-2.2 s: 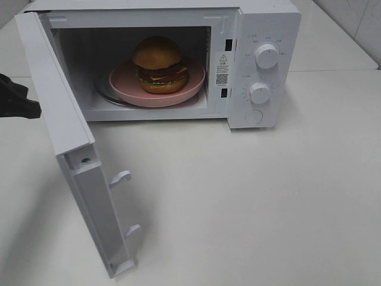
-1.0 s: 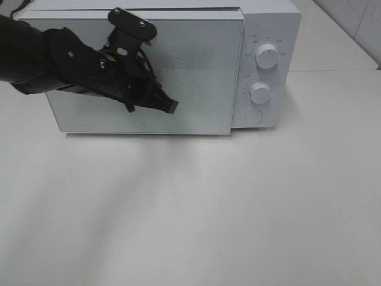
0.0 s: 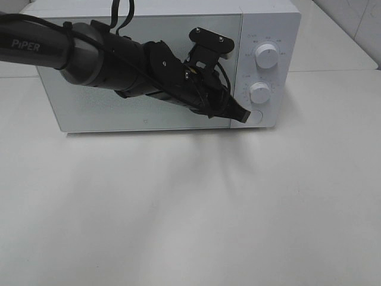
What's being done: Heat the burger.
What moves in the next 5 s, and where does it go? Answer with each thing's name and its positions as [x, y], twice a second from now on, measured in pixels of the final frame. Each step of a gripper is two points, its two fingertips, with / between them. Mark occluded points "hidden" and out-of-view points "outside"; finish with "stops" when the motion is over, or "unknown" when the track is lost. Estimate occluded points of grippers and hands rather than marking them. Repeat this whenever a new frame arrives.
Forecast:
left gripper: [220, 95]/[224, 98] [207, 88]/[210, 91] [168, 84]/[174, 80] [52, 42]/[58, 39] outside outside outside outside outside outside outside

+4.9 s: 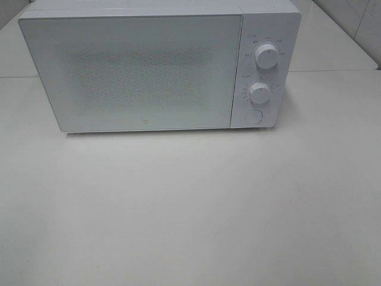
right gripper: outside outside [373, 43]/[380, 41] [334, 43]/[358, 37] [291, 76]/[317, 70] [243, 94]/[269, 93] [245, 97]/[271, 96] [244, 90]/[271, 90] [242, 87]/[270, 86] [240, 89]/[269, 89] [242, 95]/[269, 94]

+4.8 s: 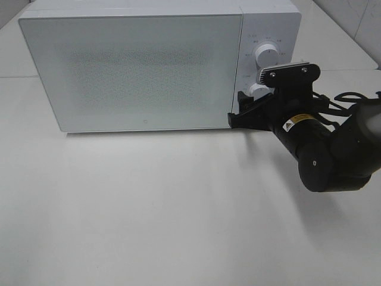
right gripper: [240, 95]/[270, 94] [245, 95]/[269, 94] [249, 95]/[268, 94] [250, 91]/[268, 96] [255, 87]/[263, 101] [257, 84]/[261, 103] [257, 80]/[262, 108] [235, 87]/[255, 108] [207, 110]/[239, 108] [214, 131]/[245, 118] [238, 139]/[265, 121]

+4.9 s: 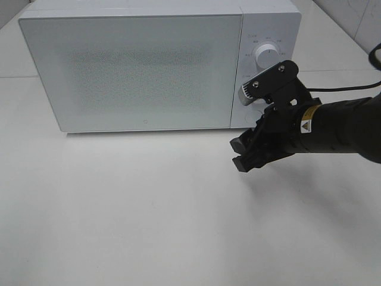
right gripper: [232, 143]/[260, 124] [263, 126]/[289, 113] [299, 125]/[328, 116] [348, 139]/[378, 130] outside outside outside outside outside outside outside

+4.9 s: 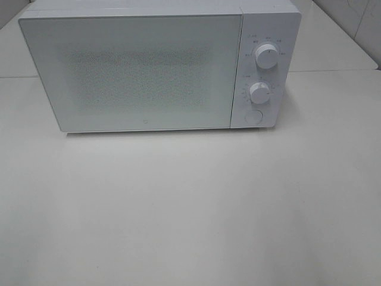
right gripper: outside outside outside [348, 43]/[351, 38] [299, 79]/[302, 74] [243, 109]/[247, 105] [251, 107]/[255, 106] [247, 109]/[249, 113] [250, 115]/[252, 119] [250, 116]/[252, 120] [247, 113]/[250, 117]

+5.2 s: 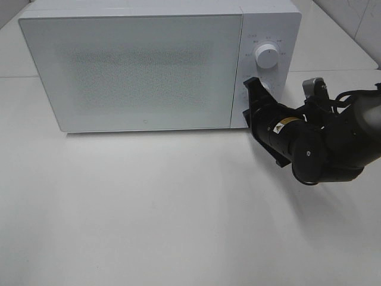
right gripper: [246, 112]/[249, 116] [246, 113]/[249, 117] [247, 115]/[249, 118] [249, 116]/[251, 119] [247, 118]/[250, 122] [248, 116]/[251, 120] [255, 109]/[257, 112] [254, 112]/[256, 116] [253, 111]/[256, 115] [253, 115]/[256, 119] [252, 117]/[255, 120]

